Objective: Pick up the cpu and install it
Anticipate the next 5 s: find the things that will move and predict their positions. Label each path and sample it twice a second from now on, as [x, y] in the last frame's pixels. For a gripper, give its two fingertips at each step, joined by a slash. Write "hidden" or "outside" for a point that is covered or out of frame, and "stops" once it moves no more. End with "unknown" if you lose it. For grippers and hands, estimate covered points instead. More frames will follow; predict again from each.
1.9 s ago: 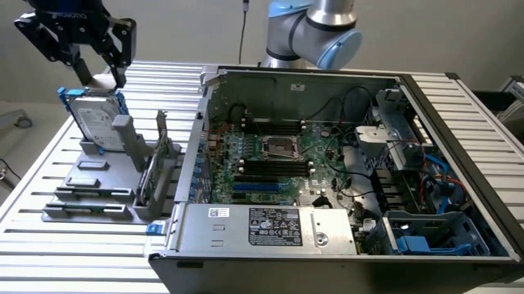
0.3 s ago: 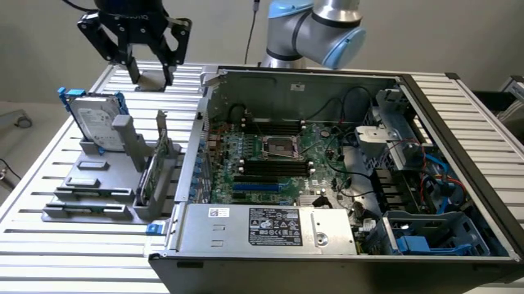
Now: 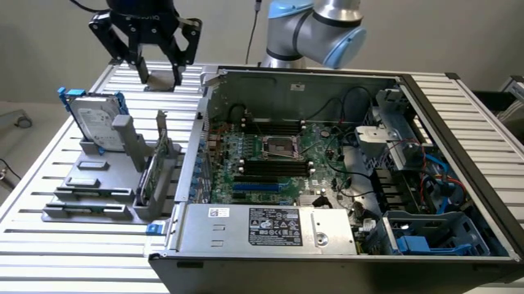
silver square CPU chip: [161, 82] [175, 82] [190, 82] [205, 84] [220, 85] [233, 86] [245, 87] [254, 87] [262, 87] [271, 87] [277, 89]
gripper: [177, 81]/[148, 80] [191, 82]/[162, 80] [205, 82]/[176, 81] [219, 84]/[191, 82] [234, 86]/[206, 85] [247, 88]/[221, 86] [258, 87]/[232, 86] [266, 86]/[242, 85] [274, 86]/[250, 85] [281, 85]/[258, 84] [289, 88]/[267, 87]

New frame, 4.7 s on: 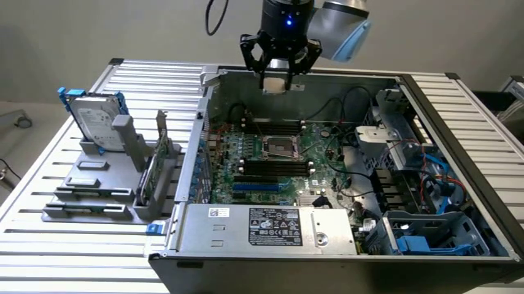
silver square CPU chip: [274, 87] [278, 90] [282, 94] [285, 98] [287, 100] stops
gripper: [285, 86]/[262, 85] [290, 89]/[268, 89] [294, 93]/[272, 93] [296, 97]/[274, 96] [298, 101]/[276, 100] stops

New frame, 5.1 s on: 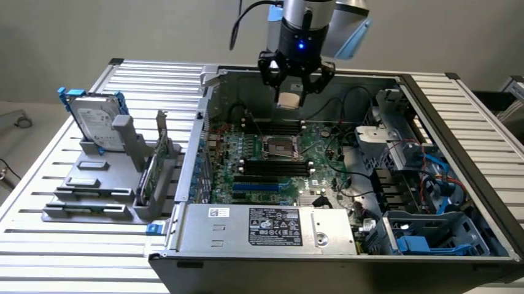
silver square CPU chip: [288, 101] [289, 101] [289, 101] [290, 102] [291, 102] [291, 104] [291, 105] [292, 106] [292, 108] stops
gripper: [300, 102]/[278, 99] [301, 103]/[279, 98] [301, 104]/[280, 98] [302, 104]/[282, 98] [303, 105]/[283, 97] [303, 106]/[285, 97] [304, 107]/[286, 97] [304, 109]/[287, 99] [304, 112]/[289, 101] [303, 116]/[290, 103] [302, 118]/[290, 105]

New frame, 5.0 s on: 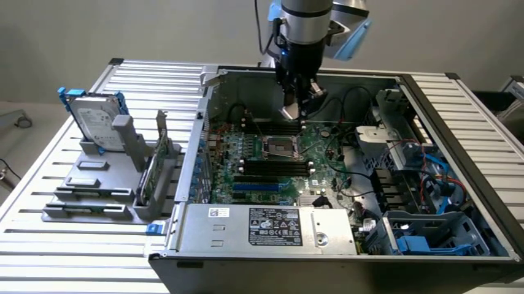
silver square CPU chip: [292, 112] [290, 113] [290, 115] [289, 116] [289, 116] [288, 117] [287, 120] [285, 123] [281, 126] stops
gripper: [302, 118]/[290, 105] [300, 120]/[289, 106] [298, 121]/[289, 107] [296, 123]/[289, 108] [295, 124]/[289, 109] [293, 125]/[289, 111] [292, 128]/[289, 113] [288, 131]/[286, 116] [283, 134]/[281, 120] stops

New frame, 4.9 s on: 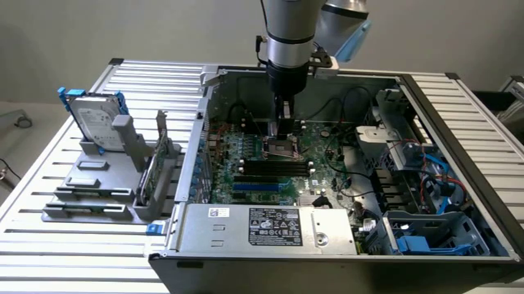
silver square CPU chip: [279, 129] [279, 131] [279, 133] [279, 135] [279, 137] [279, 139] stops
gripper: [282, 137]/[280, 122] [282, 140]/[280, 125] [282, 141]/[280, 126] [283, 143]/[281, 128] [283, 146]/[281, 131] [282, 148]/[281, 133] [282, 149]/[281, 135] stops

